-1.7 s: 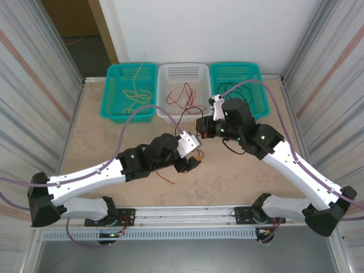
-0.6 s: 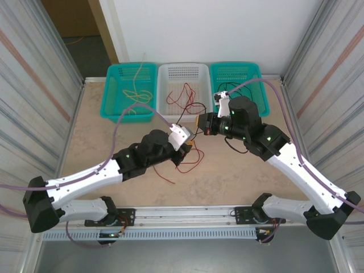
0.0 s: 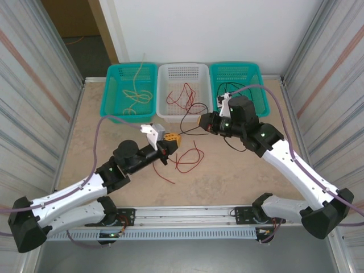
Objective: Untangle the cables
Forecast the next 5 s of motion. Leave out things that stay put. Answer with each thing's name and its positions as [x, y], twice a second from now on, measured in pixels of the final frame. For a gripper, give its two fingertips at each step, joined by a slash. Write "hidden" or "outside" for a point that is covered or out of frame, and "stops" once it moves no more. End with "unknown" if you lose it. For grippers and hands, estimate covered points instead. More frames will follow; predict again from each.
black cable: [194, 120] [205, 109] [216, 99] [227, 88] [231, 98] [229, 106] [229, 106] [229, 103] [231, 99] stops
robot's left gripper: [180, 137]/[180, 137] [169, 135]/[172, 136] [138, 140]/[148, 137] [141, 149]/[151, 148] [143, 152]/[154, 150] [146, 148]/[156, 146] [146, 147]/[156, 145] [146, 148]/[154, 147] [146, 152]/[155, 150] [148, 153]/[157, 150] [149, 152]/[157, 149]
robot's right gripper: [199, 120]/[199, 120] [195, 122]/[195, 122] [225, 102]/[226, 103] [241, 82]/[241, 82] [243, 76]/[250, 81] [220, 113]/[231, 115] [227, 109]/[232, 110] [233, 104]/[233, 104] [212, 127]/[221, 127] [198, 154]/[207, 154] [201, 155]/[201, 155]

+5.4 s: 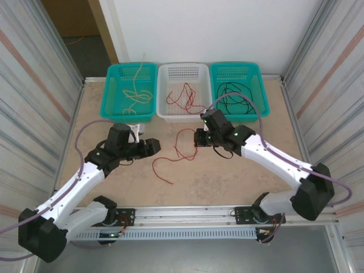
red cable: [185, 145] [183, 138] [179, 140] [177, 136] [178, 129] [177, 121] [173, 116] [171, 113] [170, 112] [169, 112] [170, 117]
red cable: [173, 161] [168, 161] [168, 162] [172, 160] [186, 165] [197, 171] stops
robot's left gripper: [153, 148]/[162, 146] [165, 141]/[173, 141] [166, 141]/[174, 141] [170, 139]/[180, 142] [173, 135]/[173, 135] [175, 129]/[175, 129] [173, 124]/[173, 124] [172, 119]/[172, 119] [172, 119]/[172, 119] [170, 118]/[171, 118] [133, 116]/[134, 116]
robot's right gripper: [196, 137]/[196, 137] [194, 129]/[194, 129] [190, 132]/[191, 132] [191, 125]/[191, 125] [192, 124]/[195, 123] [184, 135]/[198, 134] [176, 137]/[187, 136] [173, 134]/[182, 134] [169, 130]/[178, 131] [171, 131]/[172, 132] [204, 129]/[205, 129]

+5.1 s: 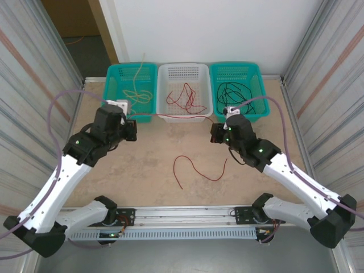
red cable: [171, 118] [184, 121] [183, 117] [152, 103] [176, 74] [176, 91] stops
red cable: [197, 171] [197, 171] [197, 171] [197, 171] [197, 171] [197, 171] [197, 171] [197, 171] [197, 164] [196, 148] [193, 139]
robot's left gripper: [133, 123]/[134, 123] [145, 133]/[146, 133] [157, 149]/[157, 149] [152, 109]/[153, 109] [165, 64]/[165, 64] [166, 94]/[182, 90] [142, 121]/[158, 121] [139, 150]/[149, 148] [145, 148]/[154, 145] [161, 146]/[171, 145] [166, 138]/[176, 139]
robot's right gripper: [213, 126]/[214, 126] [228, 121]/[229, 121] [228, 103]/[233, 103] [228, 114]/[241, 115] [227, 131]/[241, 133] [221, 143]/[234, 144] [192, 164]/[201, 161] [191, 167]/[198, 164] [200, 171]/[200, 171] [197, 150]/[198, 150] [197, 144]/[197, 144]

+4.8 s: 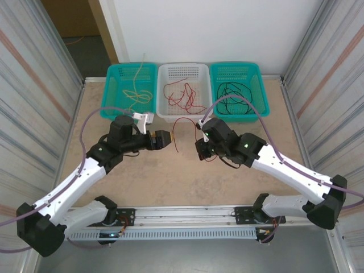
red cable: [194, 139] [191, 140] [191, 137] [192, 134] [190, 132] [181, 132] [172, 131] [172, 130] [170, 130] [175, 131] [183, 133]
robot's left gripper: [163, 137]/[173, 137] [168, 136]/[174, 137] [169, 139]/[170, 139] [161, 138]/[174, 142] [169, 128]/[174, 128] [168, 132]/[169, 132] [164, 137]/[164, 137] [164, 134]/[164, 134] [164, 134]/[164, 134] [153, 135]/[153, 135] [160, 154]/[160, 154]
robot's right gripper: [198, 145]/[198, 145] [194, 146]/[195, 145] [199, 140]/[199, 140] [204, 134]/[205, 134] [194, 137]/[195, 137] [194, 138]/[197, 136] [182, 142]/[195, 136] [173, 141]/[183, 139] [168, 139]/[176, 137] [182, 134]/[182, 134] [210, 123]/[211, 123]

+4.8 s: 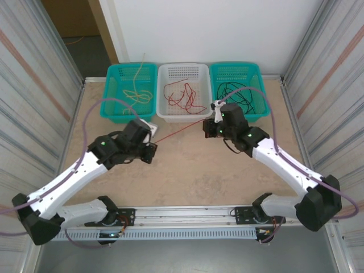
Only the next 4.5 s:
red cable: [180, 132] [187, 134] [168, 143] [169, 103] [169, 64] [177, 86] [177, 93] stops
robot's left gripper: [153, 149]/[153, 149] [160, 155]/[161, 155] [152, 142]/[153, 142] [155, 83]/[155, 83] [166, 66]/[166, 66] [172, 94]/[172, 94] [163, 104]/[177, 103] [125, 104]/[147, 104] [94, 139]/[114, 133] [95, 133]/[114, 127]
robot's right gripper: [204, 123]/[205, 123] [210, 126]/[214, 125] [220, 125]/[231, 125] [222, 126]/[234, 126] [226, 130]/[238, 130] [226, 132]/[238, 132] [226, 132]/[239, 132] [237, 129]/[257, 134] [264, 134]/[283, 144] [254, 127]/[273, 132]

